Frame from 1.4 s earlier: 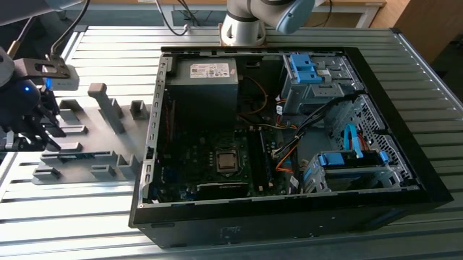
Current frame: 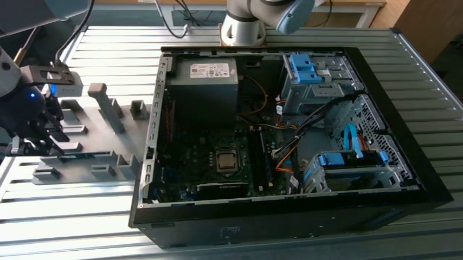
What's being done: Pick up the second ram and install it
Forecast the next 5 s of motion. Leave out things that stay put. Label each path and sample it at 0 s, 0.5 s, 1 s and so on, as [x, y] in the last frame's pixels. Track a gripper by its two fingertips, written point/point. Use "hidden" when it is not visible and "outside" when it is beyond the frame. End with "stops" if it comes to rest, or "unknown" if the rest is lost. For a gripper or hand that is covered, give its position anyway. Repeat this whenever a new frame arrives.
gripper: [66, 147]/[62, 159] [69, 148]/[65, 160] [72, 151]/[68, 163] [73, 152]/[69, 164] [74, 153]/[70, 165] [76, 154]/[72, 166] [77, 155]/[73, 167] [76, 158]/[74, 166] stops

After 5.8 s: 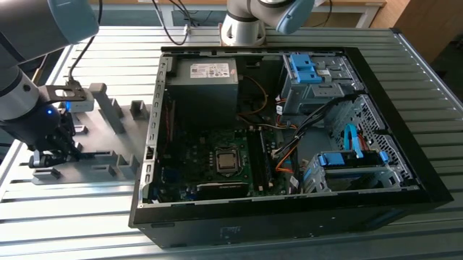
green RAM stick: [77, 157] [77, 157] [77, 157] [77, 157] [77, 157] [77, 157] [77, 157] [77, 156] [75, 154] [71, 151] [68, 147]
gripper: [78, 161]/[76, 165] [78, 161]/[76, 165] [78, 161]/[76, 165] [78, 161]/[76, 165] [78, 161]/[76, 165] [77, 162]/[77, 164] [77, 162]/[77, 164] [77, 162]/[76, 163] [76, 161]/[76, 163] [74, 158]/[73, 160] [70, 154]/[69, 156]

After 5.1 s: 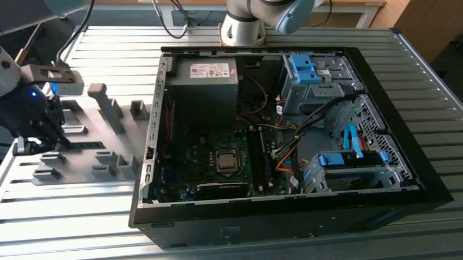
green RAM stick: [67, 147] [61, 140] [58, 136] [56, 134] [54, 132] [52, 130] [49, 126] [45, 123] [42, 119] [39, 115] [36, 111]
gripper: [69, 153]/[68, 155] [64, 147]/[63, 149] [60, 142]/[59, 144] [59, 141]/[58, 143] [57, 139]/[57, 141] [56, 137]/[55, 139] [53, 134]/[52, 136] [50, 131]/[49, 133] [47, 127]/[46, 129] [43, 124]/[43, 126] [40, 121]/[40, 123]

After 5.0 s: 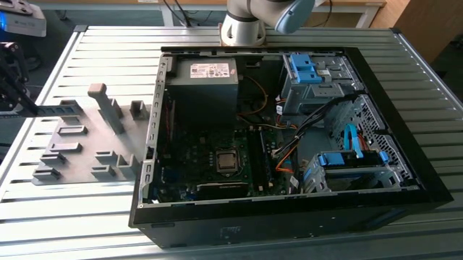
green RAM stick: [36, 111] [33, 109] [29, 105] [25, 101] [22, 97] [18, 93] [15, 89] [12, 85] [16, 84] [22, 84] [27, 84]
gripper: [40, 121]/[40, 123] [38, 118]/[37, 120] [36, 116]/[35, 118] [34, 113]/[33, 115] [29, 108]/[28, 110] [25, 104]/[24, 106] [20, 99]/[19, 101] [19, 97]/[18, 99] [20, 97]/[19, 99] [26, 97]/[25, 99] [33, 97]/[32, 99]

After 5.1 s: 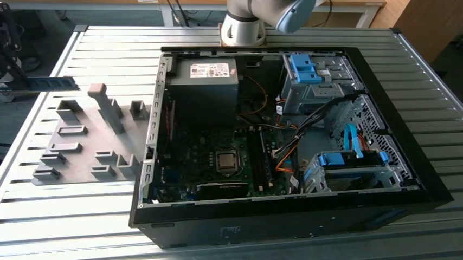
green RAM stick: [28, 84] [31, 84] [34, 84] [37, 84] [40, 84] [43, 84] [47, 84] [50, 84] [52, 84] [55, 84] [57, 84]
gripper: [35, 97]/[34, 99] [39, 97]/[38, 99] [42, 97]/[41, 99] [44, 97]/[43, 99] [47, 96]/[46, 98] [50, 96]/[49, 98] [53, 96]/[52, 98] [56, 96]/[55, 98] [58, 96]/[58, 98] [61, 96]/[60, 98] [63, 96]/[62, 98]

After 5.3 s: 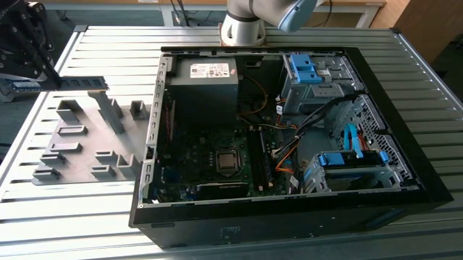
green RAM stick: [59, 84] [61, 84] [63, 84] [65, 84] [67, 84] [68, 84] [70, 84] [72, 83] [74, 83] stops
gripper: [64, 96]/[63, 98] [66, 96]/[66, 98] [68, 96]/[68, 98] [70, 96]/[70, 98] [72, 96]/[72, 98] [74, 96]/[73, 98] [76, 96]/[75, 98] [78, 96]/[77, 98] [79, 96]/[79, 98] stops

